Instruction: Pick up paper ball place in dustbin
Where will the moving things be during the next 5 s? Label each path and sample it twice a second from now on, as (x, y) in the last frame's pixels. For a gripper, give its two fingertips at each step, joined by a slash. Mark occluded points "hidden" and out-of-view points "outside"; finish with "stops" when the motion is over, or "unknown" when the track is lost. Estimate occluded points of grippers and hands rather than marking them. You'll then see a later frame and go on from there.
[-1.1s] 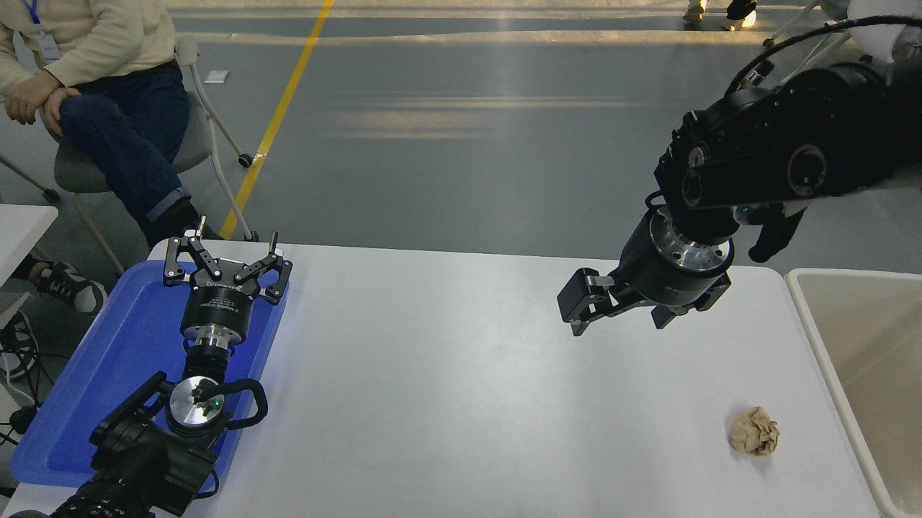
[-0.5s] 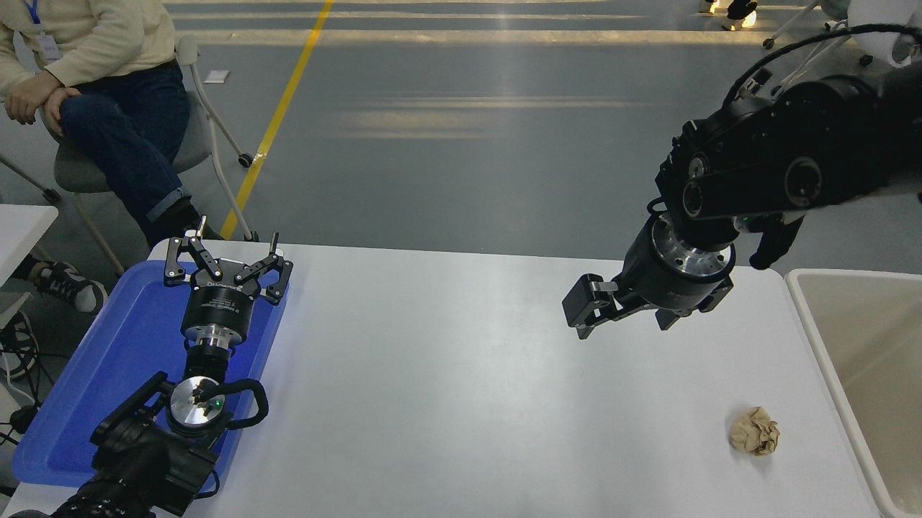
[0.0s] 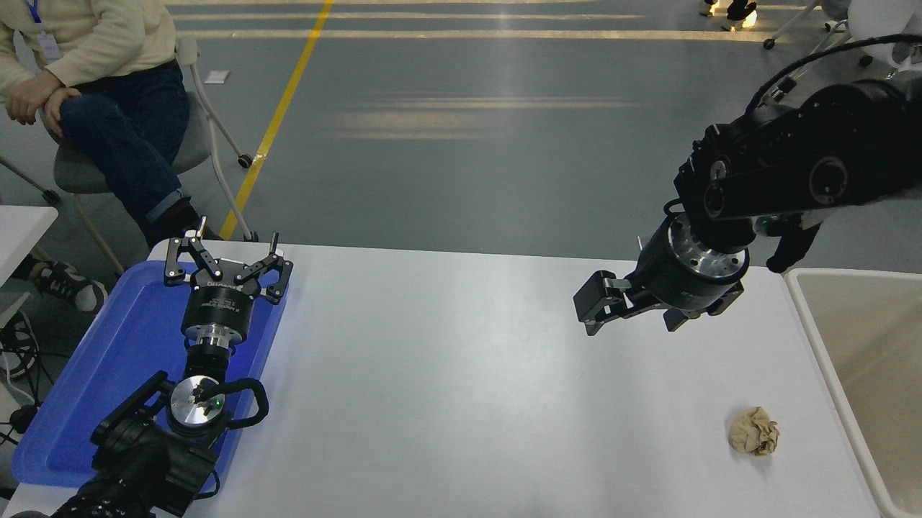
crumpled brown paper ball: (753, 432) (753, 432) (753, 432) (753, 432) (753, 433) (755, 431) (758, 421) (772, 395) (822, 337) (857, 313) hidden
robot's right gripper: (595, 326)/(668, 323) (670, 346)/(741, 346) (723, 386)/(787, 388) (754, 407)/(816, 408) (754, 419)/(815, 420) (757, 428)/(780, 428) (759, 425)/(759, 425) (765, 403)/(765, 403) (824, 330)/(824, 330) (858, 307)/(858, 307) (880, 316)/(880, 316)

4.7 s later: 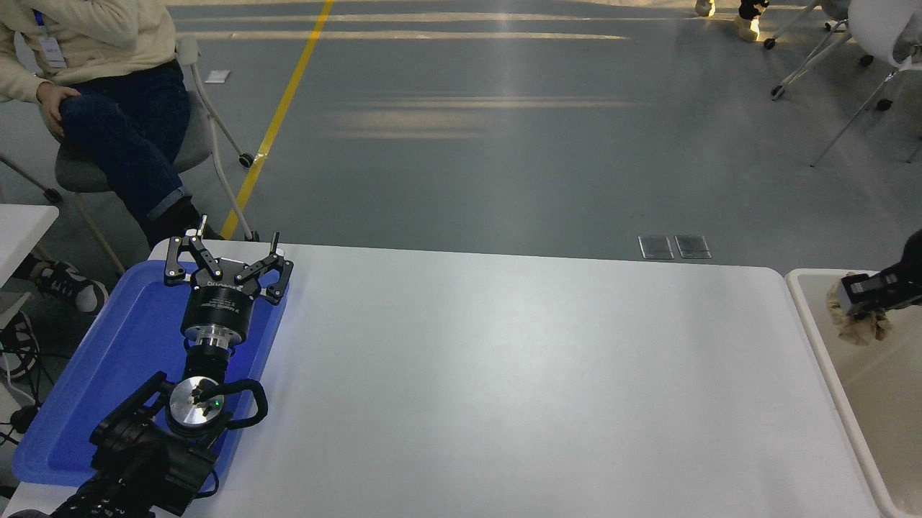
crumpled brown paper ball: (859, 315) hidden hidden hidden hidden (914, 392) hidden hidden hidden hidden hidden
robot's right gripper: (861, 309)/(861, 309) outside outside outside outside (906, 385)/outside (873, 373)/outside (868, 287)/outside (808, 189)/(803, 244) (738, 157)/(691, 204) (669, 192)/(615, 226)

